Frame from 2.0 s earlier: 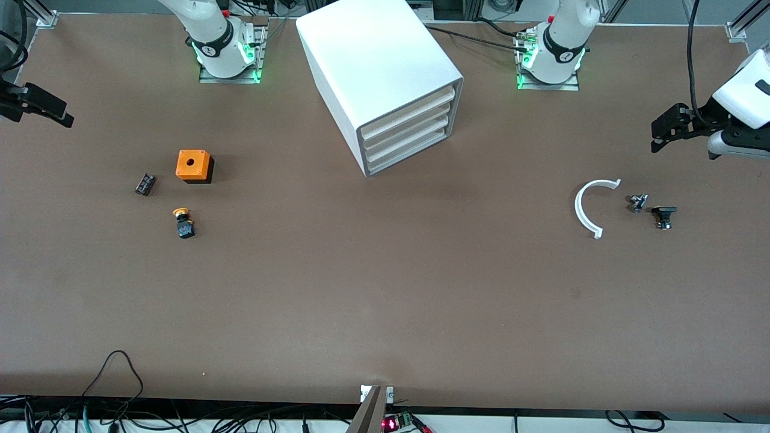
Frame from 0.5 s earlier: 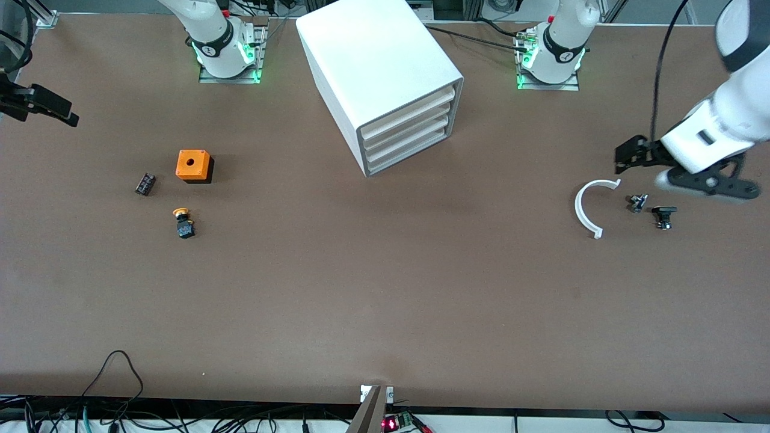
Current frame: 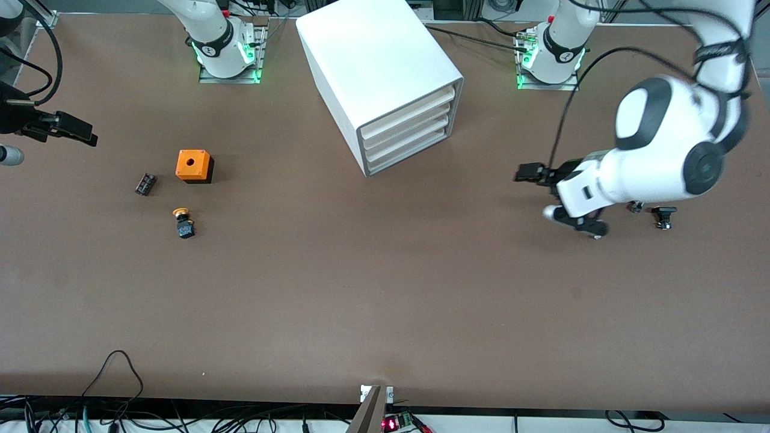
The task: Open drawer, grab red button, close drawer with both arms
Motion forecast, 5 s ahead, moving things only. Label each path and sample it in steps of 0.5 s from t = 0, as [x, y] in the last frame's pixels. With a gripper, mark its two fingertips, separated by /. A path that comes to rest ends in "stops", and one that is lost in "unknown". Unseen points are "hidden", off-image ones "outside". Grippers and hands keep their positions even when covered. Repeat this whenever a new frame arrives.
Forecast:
white drawer: [393, 99] [393, 99] [393, 99] [393, 99] [393, 99] [411, 132] [420, 146] stops
robot's left gripper: [516, 177]/[548, 189] [440, 152]/[462, 162] [428, 132]/[445, 142] [419, 115]/[435, 124] [416, 111]/[421, 114] [437, 151]/[440, 153] [443, 181]/[457, 188] [502, 211]/[526, 223] [602, 198]/[643, 217] [650, 163]/[703, 173] [652, 164]/[704, 167]
robot's right gripper: [48, 137]/[94, 142] [49, 138]/[95, 143] [54, 138]/[100, 142] [56, 139]/[102, 142] [55, 139]/[101, 142] [55, 139]/[102, 142] [93, 142]/[140, 140] [135, 152]/[182, 145] [248, 170]/[289, 152] [325, 181]/[360, 155] [392, 183]/[409, 148]

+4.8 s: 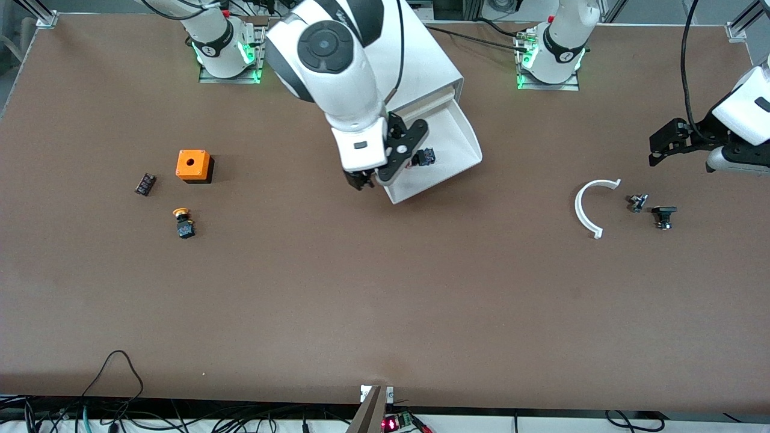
robot's left gripper: [652, 162]/[705, 168] [650, 161]/[701, 162] [651, 154]/[701, 153] [652, 154]/[702, 153] [655, 153]/[707, 152] [656, 154]/[708, 153] [655, 154]/[706, 153] [650, 157]/[701, 156] [616, 185]/[664, 187] [512, 230]/[551, 228] [463, 216]/[494, 205]
robot's right gripper: [369, 185]/[395, 152] [405, 177]/[412, 140] [416, 176]/[417, 142] [419, 178]/[418, 145] [422, 174]/[421, 142] [420, 174]/[419, 144] [420, 168]/[419, 151] [424, 164]/[422, 151] [411, 177]/[412, 161] [332, 220]/[342, 206] [254, 232]/[269, 225]

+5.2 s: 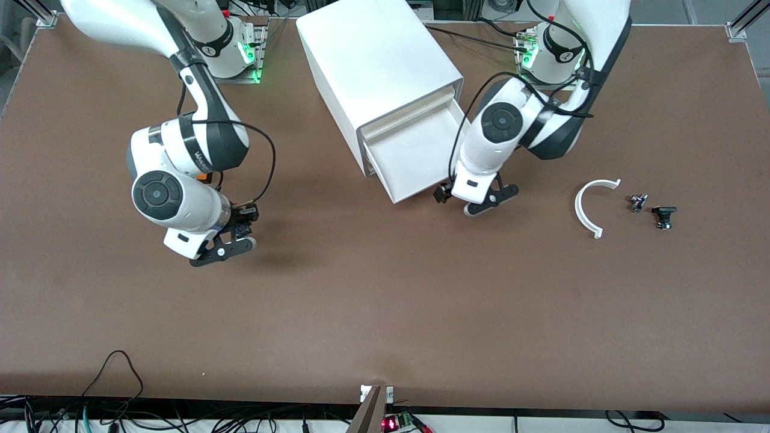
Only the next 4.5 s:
white drawer: [420, 146] [398, 111] [397, 107] [395, 103] stops
robot's left gripper: [444, 200]/[473, 187] [413, 157]/[443, 147] [406, 141]/[437, 134] [461, 196]/[496, 190] [558, 200]/[602, 204] [644, 170]/[697, 184] [646, 165]/[697, 179] [667, 155]/[718, 162] stops
robot's right gripper: [233, 227]/[248, 222] [223, 224]/[238, 221] [229, 221]/[242, 219] [211, 219]/[240, 219] [171, 217]/[211, 219] [111, 188]/[158, 194] [25, 164]/[74, 177] [7, 148]/[58, 158] outside/[53, 133] [9, 118]/[61, 124]

